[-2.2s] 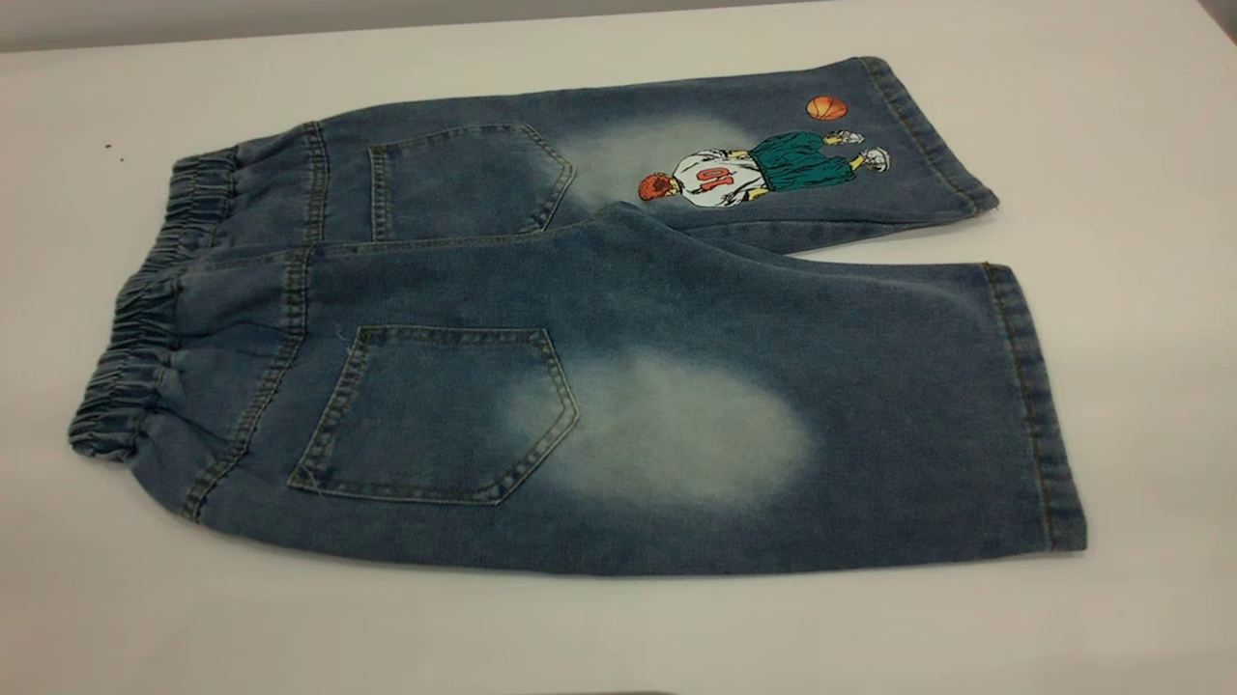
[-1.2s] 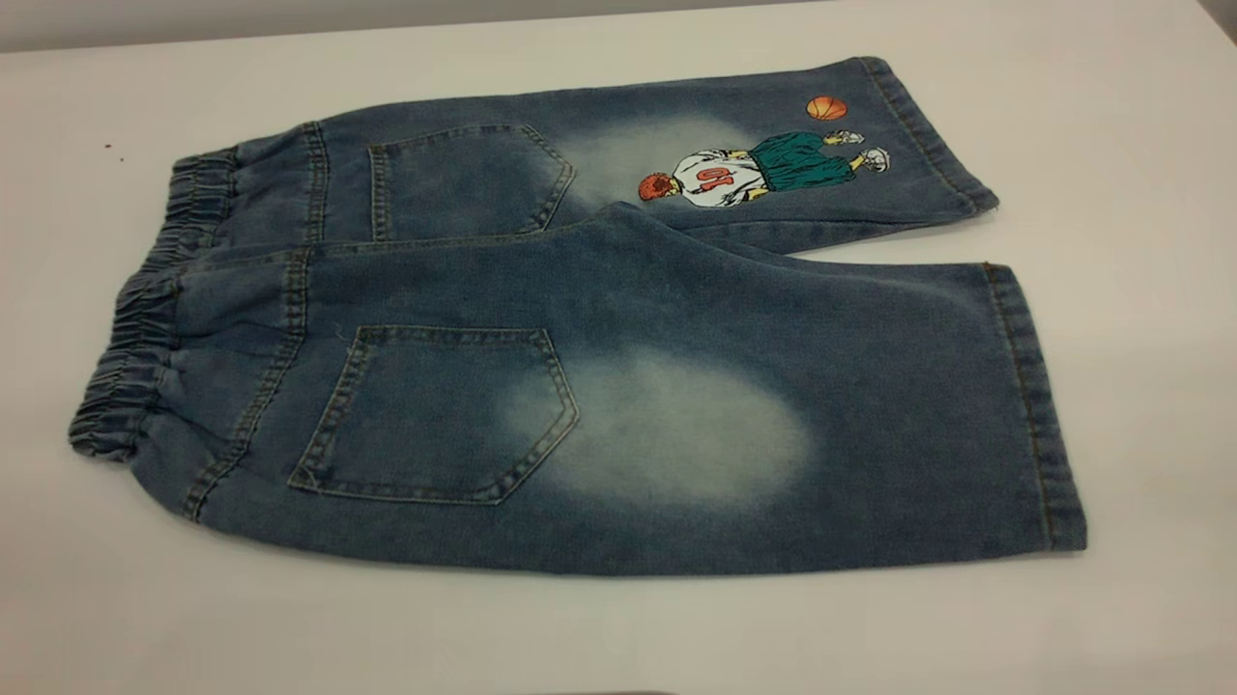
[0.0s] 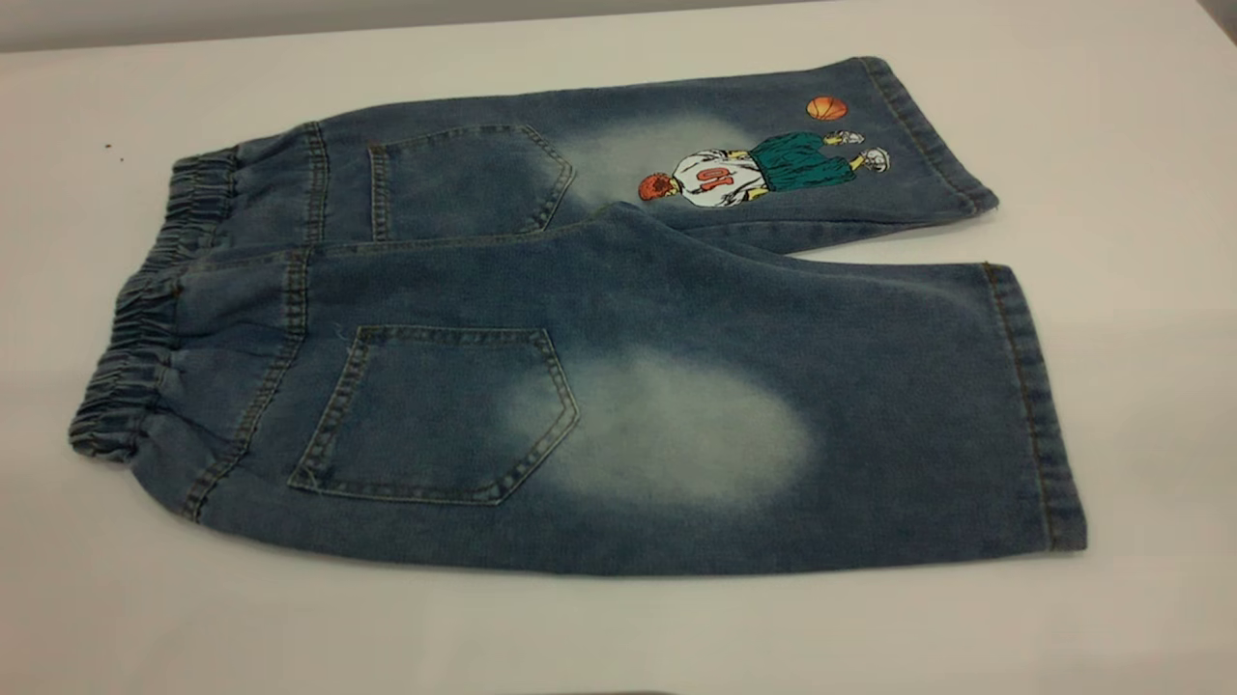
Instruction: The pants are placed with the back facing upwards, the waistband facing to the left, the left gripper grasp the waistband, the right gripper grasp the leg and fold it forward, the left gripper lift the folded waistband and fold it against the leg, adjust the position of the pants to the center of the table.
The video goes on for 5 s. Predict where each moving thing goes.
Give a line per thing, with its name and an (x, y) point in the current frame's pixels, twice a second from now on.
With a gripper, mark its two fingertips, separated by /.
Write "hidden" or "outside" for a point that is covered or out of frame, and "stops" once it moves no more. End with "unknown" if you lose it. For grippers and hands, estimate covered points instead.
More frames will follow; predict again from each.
robot's left gripper: outside outside outside (23, 377)/(119, 358) (78, 442)/(166, 427) (97, 412)/(176, 398) (139, 399)/(148, 398) (89, 318)/(97, 317) (81, 292)/(90, 291) stops
robot's right gripper: outside outside outside outside outside outside outside outside (1104, 147)/(1175, 113) (1035, 387)/(1120, 338) (1028, 542)/(1112, 494)

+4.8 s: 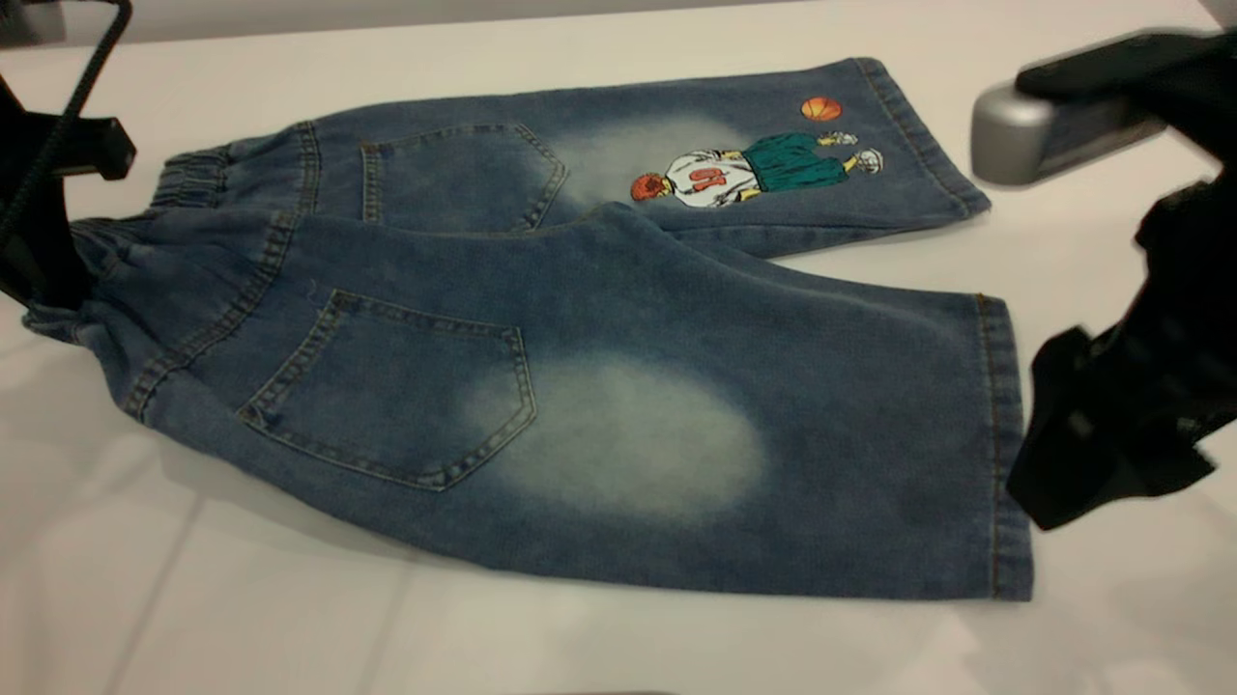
blue denim shorts: (570, 330) (570, 330) (570, 330) (557, 320) (535, 302) (535, 248) (550, 189) (561, 158) (572, 127) (546, 124) (537, 129)
robot's left gripper: (84, 286)/(92, 285) (84, 287)/(93, 286) (84, 287)/(93, 286) (92, 287)/(100, 285) (131, 271)/(139, 269) (176, 213)/(183, 209) (225, 75)/(230, 69) (221, 23)/(225, 16) (193, 40)/(196, 33) (169, 66)/(172, 59) (152, 83)/(156, 74)
robot's right gripper: (1041, 506)/(1127, 458) (979, 616)/(1051, 555) (969, 605)/(1035, 548) (996, 568)/(1000, 565) (865, 391)/(868, 389) (862, 133)/(865, 132) (951, 25)/(955, 25) (1014, 53)/(1018, 53) (981, 8)/(985, 8) (933, 12)/(936, 12) outside

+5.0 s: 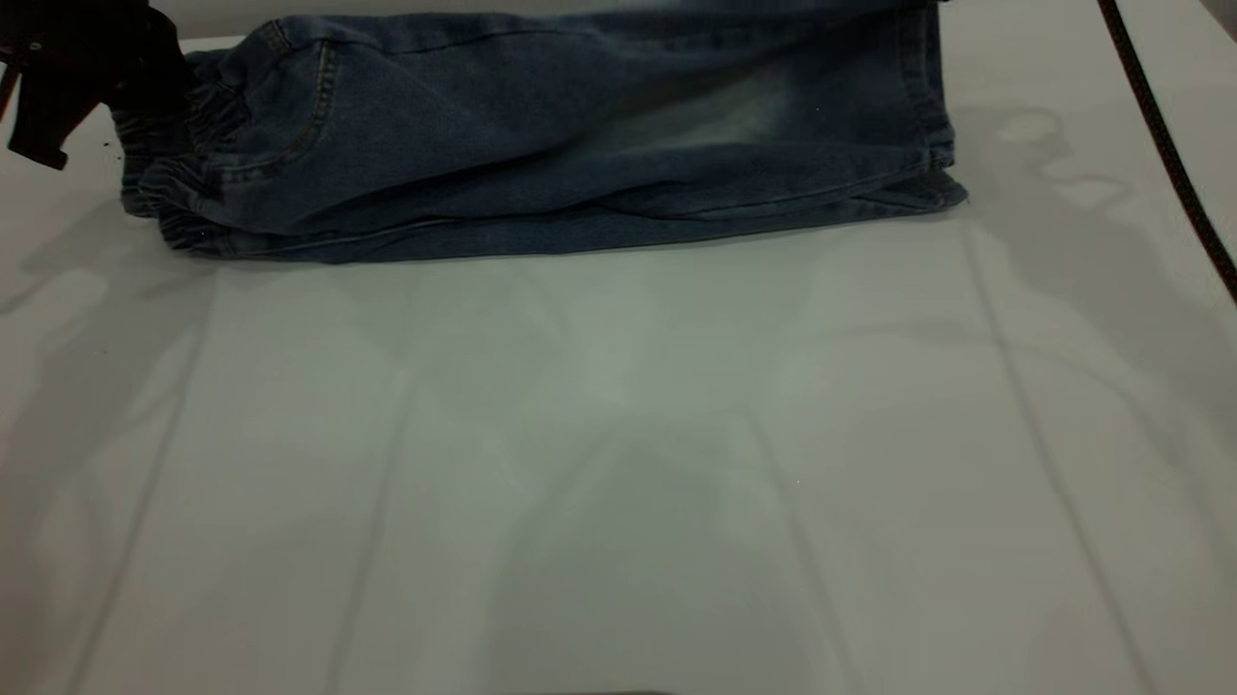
blue denim shorts: (537, 129) (534, 152) (534, 156) (534, 156) (534, 156) (534, 156) (534, 156) (535, 156) (534, 153) (511, 160) (438, 148)
robot's left gripper: (152, 83)/(156, 74) (129, 98)/(170, 52) outside (240, 26)/(301, 23) outside/(106, 5) (105, 104)/(177, 114) (158, 141)/(225, 145) (179, 170)/(243, 174) (220, 175)/(232, 175) (175, 140)/(186, 141) outside/(120, 0)
robot's right gripper: outside (891, 22)/(954, 17) outside outside outside (545, 61)/(607, 49) (531, 4)/outside (475, 55)/(539, 48) (467, 46)/(530, 39) (497, 102)/(554, 85) (507, 217)/(557, 203)

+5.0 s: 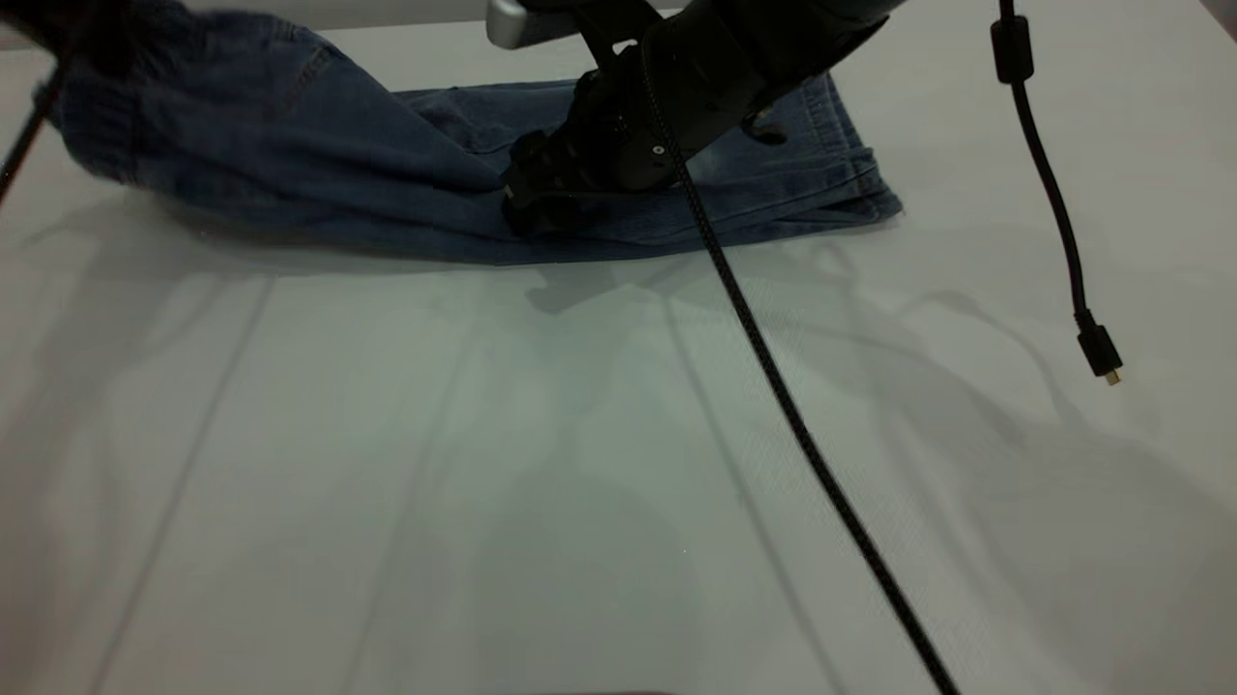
blue denim shorts: (437, 147) (457, 164) (478, 182) (534, 197) (582, 214) (601, 224) (603, 226) (603, 229) (604, 259) (609, 296) (609, 299)
robot's left gripper: (114, 18)/(126, 18) outside outside outside (727, 13)/(739, 19) (758, 36)/(825, 72) outside (592, 93)/(628, 158) (592, 235)/(640, 289) (604, 219)/(652, 273) outside/(667, 16)
robot's right gripper: (513, 214)/(561, 199) (379, 262)/(432, 252) outside outside outside outside outside outside outside outside outside

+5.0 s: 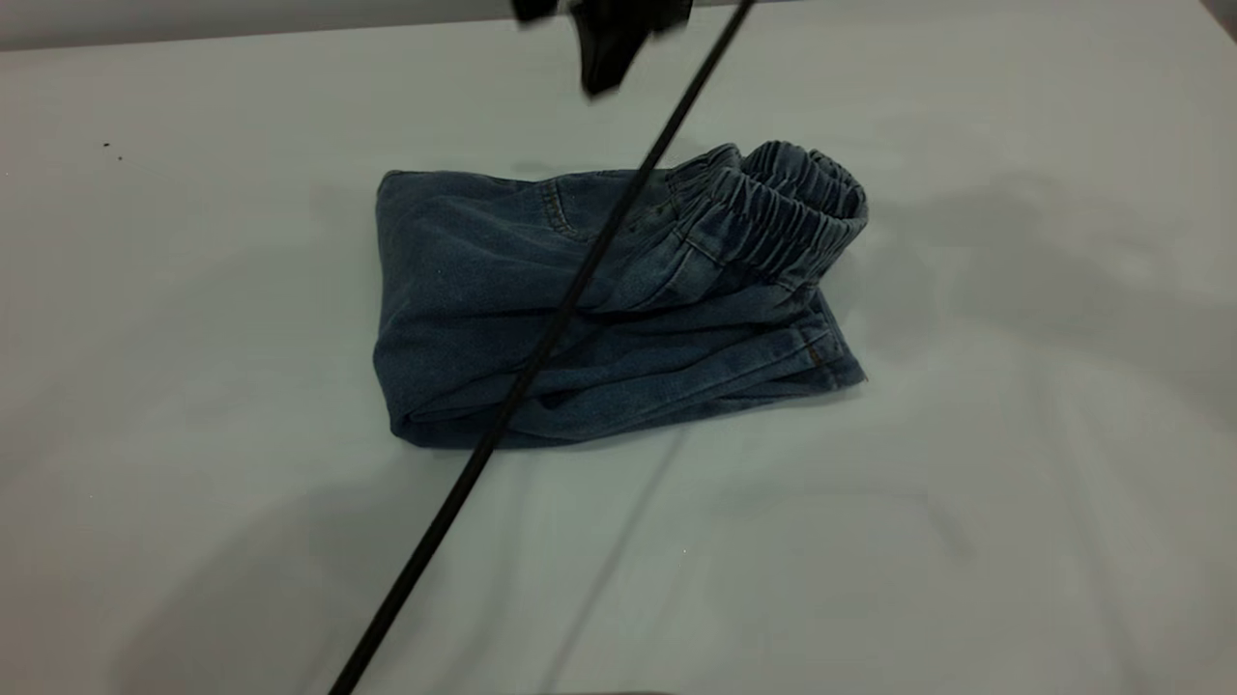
robot's left gripper: outside/(665, 42) outside outside outside outside outside outside outside outside outside outside

